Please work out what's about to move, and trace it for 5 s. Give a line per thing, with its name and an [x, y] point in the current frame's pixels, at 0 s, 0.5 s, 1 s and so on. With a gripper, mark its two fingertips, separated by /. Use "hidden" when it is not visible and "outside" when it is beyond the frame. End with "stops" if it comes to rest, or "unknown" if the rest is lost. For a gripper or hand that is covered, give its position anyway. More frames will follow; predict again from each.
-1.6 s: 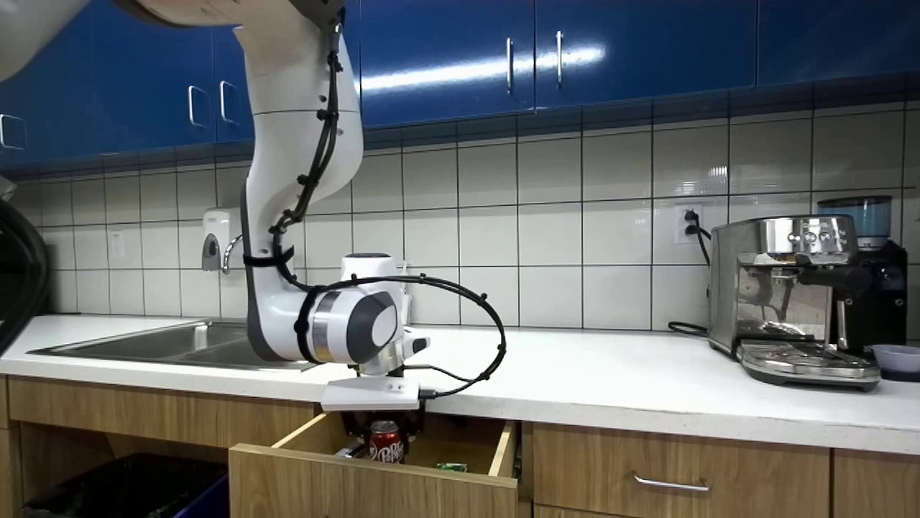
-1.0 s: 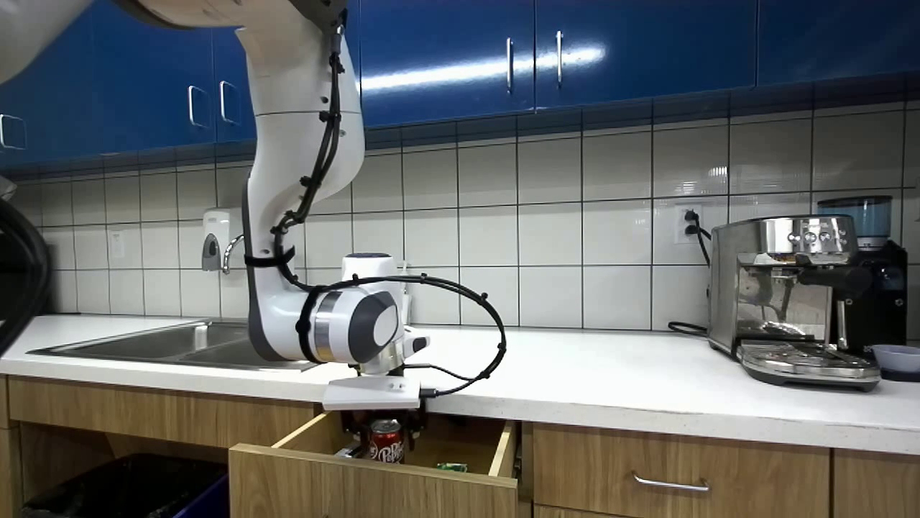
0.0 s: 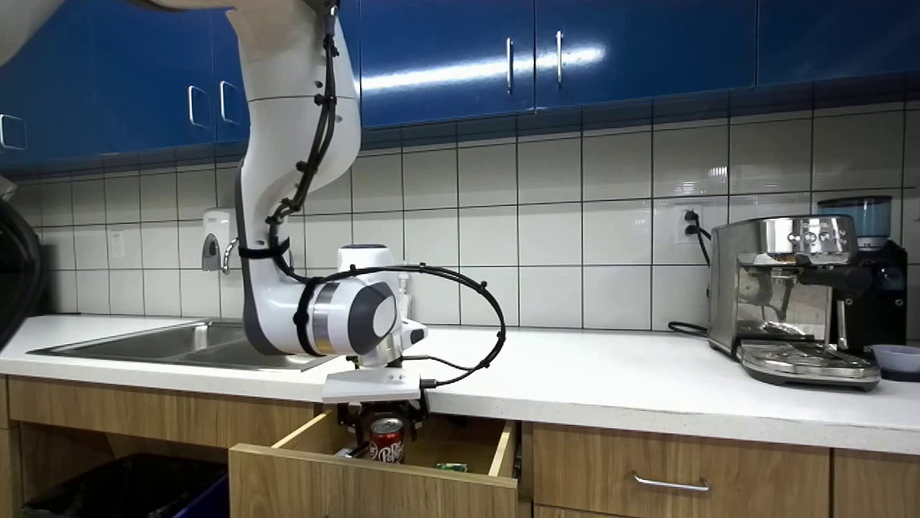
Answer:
gripper: [411, 437]/[361, 442] [407, 434]/[355, 440] [403, 434]/[350, 440] [401, 433]/[346, 438] [400, 436]/[345, 441] [398, 437]/[343, 442] [384, 435]/[329, 436] [383, 437]/[328, 434] [378, 441]/[322, 435] [374, 447]/[314, 442] [367, 452]/[304, 449]

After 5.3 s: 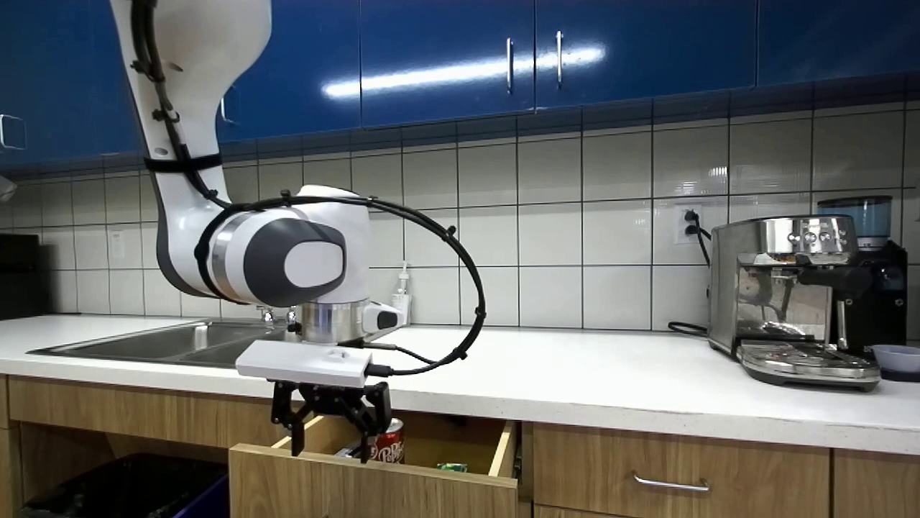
gripper: [363, 457]/[300, 453] [358, 467]/[292, 463] [360, 482]/[291, 482] [362, 491]/[294, 490] [369, 486]/[303, 487] [373, 482]/[309, 483] [379, 476]/[318, 475] [386, 471]/[328, 467] [394, 471]/[338, 466] [400, 465]/[346, 460] [406, 460]/[353, 457]

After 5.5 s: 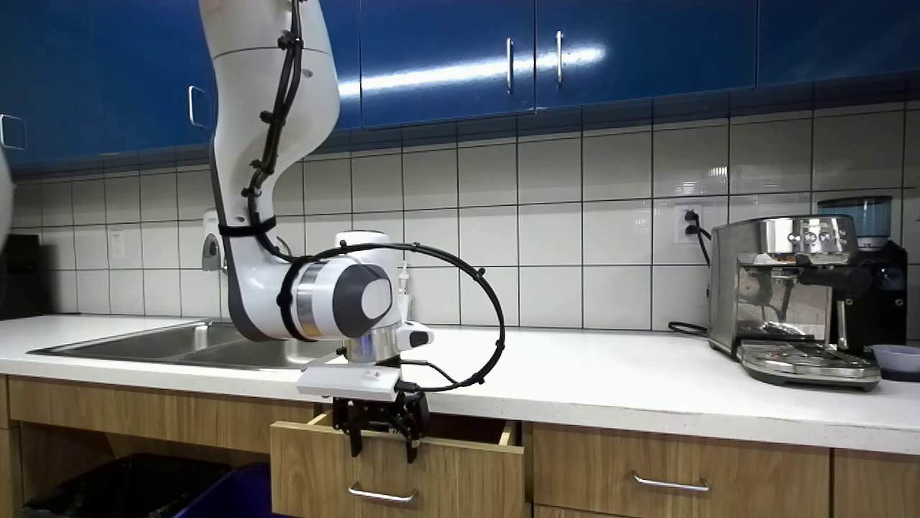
gripper: [410, 458]/[358, 455] [416, 456]/[365, 453] [418, 454]/[368, 451] [418, 455]/[368, 453] [411, 461]/[360, 458] [414, 435]/[363, 433] [436, 400]/[386, 400] [431, 391]/[382, 392] [432, 385]/[382, 385] [439, 375]/[390, 376] [439, 375]/[390, 376]

